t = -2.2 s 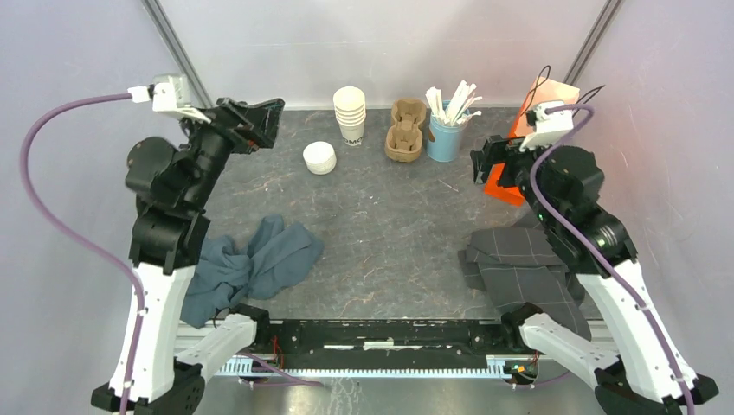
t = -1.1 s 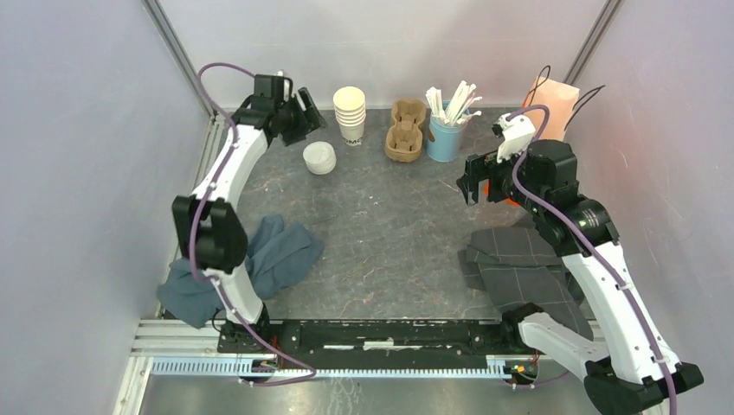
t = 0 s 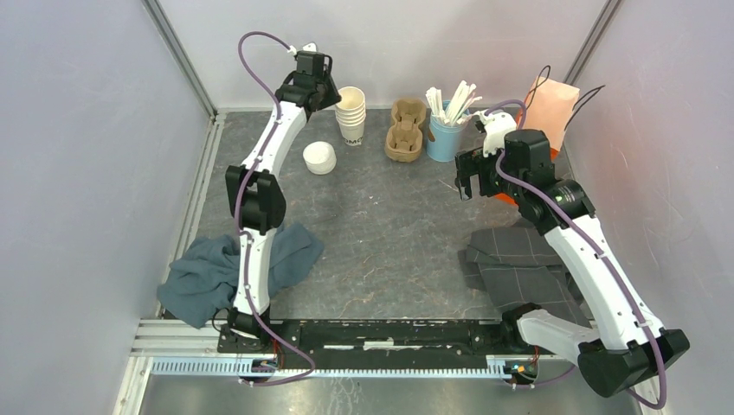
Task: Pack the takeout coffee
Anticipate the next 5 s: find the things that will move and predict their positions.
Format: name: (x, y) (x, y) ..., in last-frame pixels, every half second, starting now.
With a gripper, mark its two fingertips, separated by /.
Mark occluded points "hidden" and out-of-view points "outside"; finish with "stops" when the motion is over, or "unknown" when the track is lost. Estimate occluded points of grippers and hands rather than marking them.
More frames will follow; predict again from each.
white paper cup: (350, 107) (353, 105) (353, 104) (370, 124) (392, 151) (431, 264) (443, 272) stops
robot's left gripper: (332, 99)/(338, 97) (338, 98)/(338, 98) (338, 96)/(338, 96) (333, 73)/(333, 73) (374, 135)/(374, 135) (426, 253)/(426, 253) (434, 255)/(434, 255) (420, 248)/(435, 256) (319, 173)/(344, 166) (302, 154)/(314, 149) (297, 153)/(302, 151)
robot's right gripper: (458, 180)/(492, 168) (458, 180)/(492, 168) (458, 180)/(492, 168) (458, 180)/(492, 168) (460, 182)/(494, 169) (472, 187)/(508, 174) (475, 192)/(511, 179) (473, 194)/(509, 181) (469, 198)/(504, 186) (469, 193)/(504, 182) (466, 192)/(501, 180)

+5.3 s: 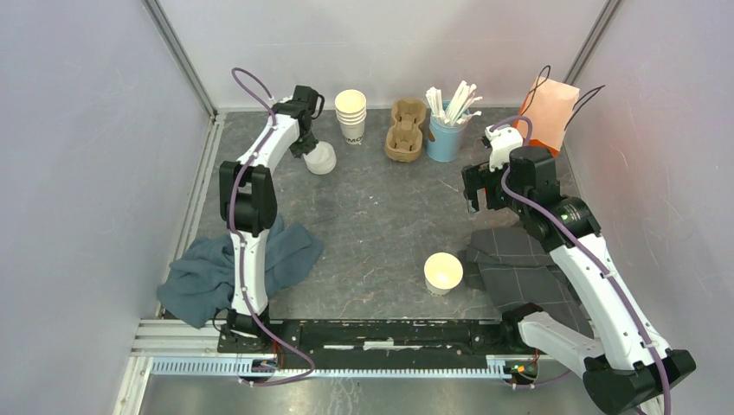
white plastic lid: (319, 154) (319, 154) (319, 154) (319, 149) (329, 110) (383, 108) (395, 123) (404, 134) stops
robot's left gripper: (300, 156)/(304, 154) (303, 156)/(303, 156) (303, 155)/(303, 155) (302, 149)/(302, 149) (315, 115)/(315, 115) (376, 121)/(376, 121) (404, 143)/(404, 143) stops
robot's right gripper: (466, 191)/(501, 180) (466, 191)/(501, 179) (466, 191)/(500, 179) (466, 190)/(501, 179) (464, 191)/(498, 179) (429, 173)/(454, 159) (415, 139)/(425, 128) (416, 140)/(421, 130) (415, 138)/(420, 129) (411, 140)/(416, 131) (409, 138)/(415, 131)

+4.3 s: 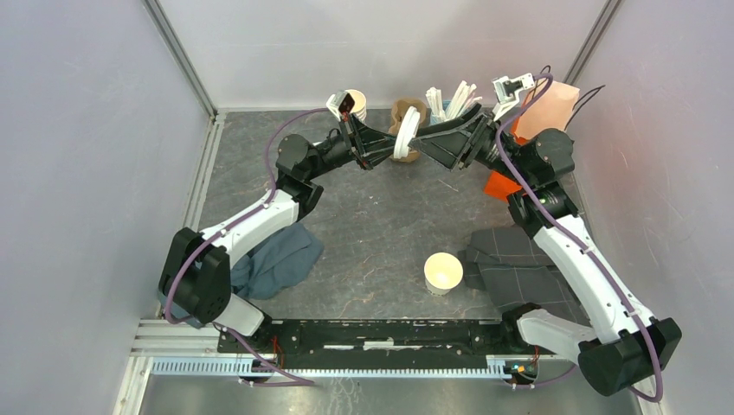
white plastic lid: (406, 133) (407, 133) (405, 135) (403, 136) (405, 136) (405, 136) (417, 156) (442, 202) (449, 251) (444, 269) (445, 270)
robot's left gripper: (407, 140)/(407, 140) (407, 140)/(407, 140) (408, 141)/(408, 141) (408, 143)/(408, 143) (408, 144)/(408, 144) (408, 144)/(408, 144) (404, 158)/(404, 149) (374, 193)/(385, 178) (380, 215)/(393, 202) (376, 219)/(391, 207) (375, 221)/(390, 209)
robot's right gripper: (411, 140)/(417, 131) (409, 139)/(415, 131) (408, 138)/(414, 131) (408, 139)/(415, 132) (406, 141)/(414, 134) (405, 142)/(414, 135) (407, 147)/(417, 142) (446, 214)/(469, 204) (445, 256)/(466, 242) (436, 277)/(456, 258) (436, 276)/(456, 257)

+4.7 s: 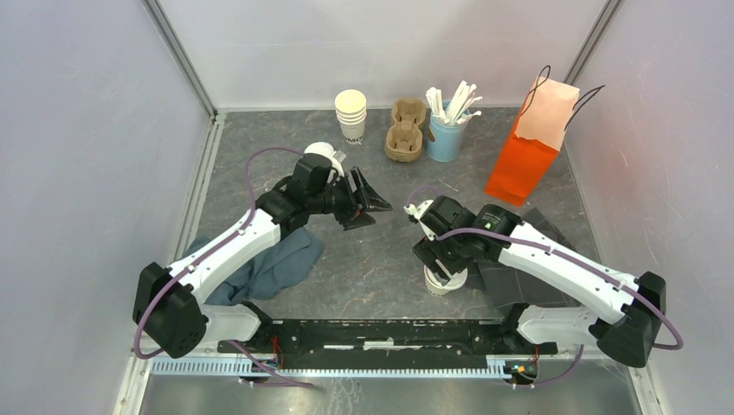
robot's left gripper: (375, 220)/(390, 208) (375, 222)/(390, 210) (375, 225)/(393, 211) (399, 239)/(417, 229) (422, 258)/(438, 252) (426, 266)/(437, 263) (425, 275)/(435, 273) (421, 277)/(429, 276) (423, 273)/(434, 272) stops
robot's right gripper: (438, 277)/(458, 258) (435, 276)/(455, 257) (433, 277)/(456, 256) (439, 259)/(468, 242) (451, 252)/(475, 245) (449, 259)/(467, 252) (448, 267)/(465, 259) (436, 263)/(449, 257) (433, 257)/(450, 250) (449, 259)/(471, 254) (454, 260)/(464, 259)

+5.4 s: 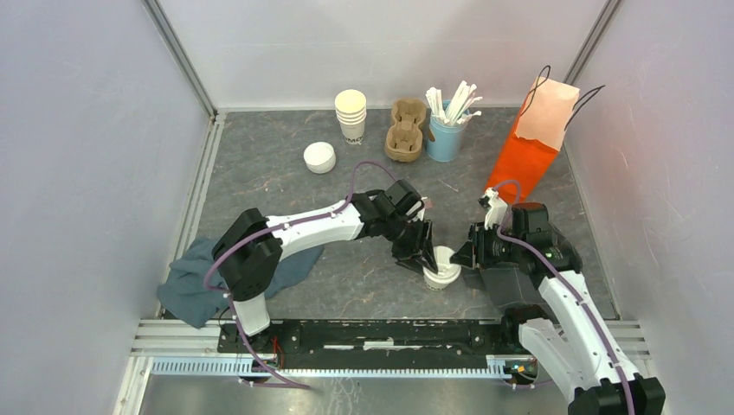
white paper cup: (440, 269) (427, 268) stops
white plastic lid: (442, 264) (428, 261) stops
robot's left gripper: (425, 273)/(436, 272) (411, 271)/(421, 269) (409, 268)/(419, 266) (407, 267)/(419, 264) (402, 256)/(416, 251) (404, 259)/(416, 256) (404, 264)/(412, 262) (395, 276)/(416, 275) (400, 283)/(415, 283) (391, 280)/(412, 278) (396, 272)/(409, 269)
robot's right gripper: (450, 259)/(455, 258) (436, 256)/(443, 255) (435, 260)/(440, 260) (438, 261)/(442, 261) (436, 255)/(445, 255) (435, 254)/(444, 255) (435, 260)/(439, 260) stops

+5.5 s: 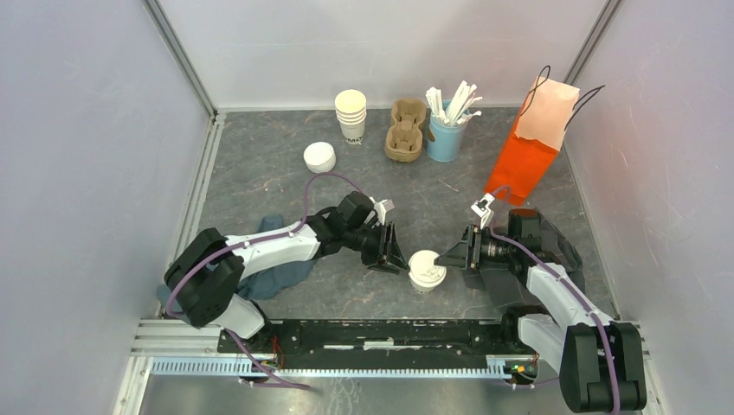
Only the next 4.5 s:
white paper cup: (427, 272) (427, 272) (427, 272) (426, 273) (433, 276) (447, 281) stops
white plastic lid: (427, 267) (427, 267) (427, 267) (426, 269) (434, 272) (448, 276) stops
robot's left gripper: (398, 272)/(407, 270) (396, 261)/(410, 259) (402, 261)/(417, 258) (410, 263)/(418, 262) (415, 266)/(425, 264) (431, 269)/(445, 268) (370, 198)/(396, 194) (330, 137)/(350, 126) (333, 99)/(343, 95) (334, 104)/(339, 102)
robot's right gripper: (435, 262)/(440, 261) (435, 258)/(444, 257) (435, 251)/(451, 249) (433, 263)/(441, 261) (441, 247)/(459, 244) (449, 223)/(472, 219) (450, 219)/(473, 214) (450, 221)/(472, 216) (454, 231)/(478, 226) (454, 231)/(478, 225)

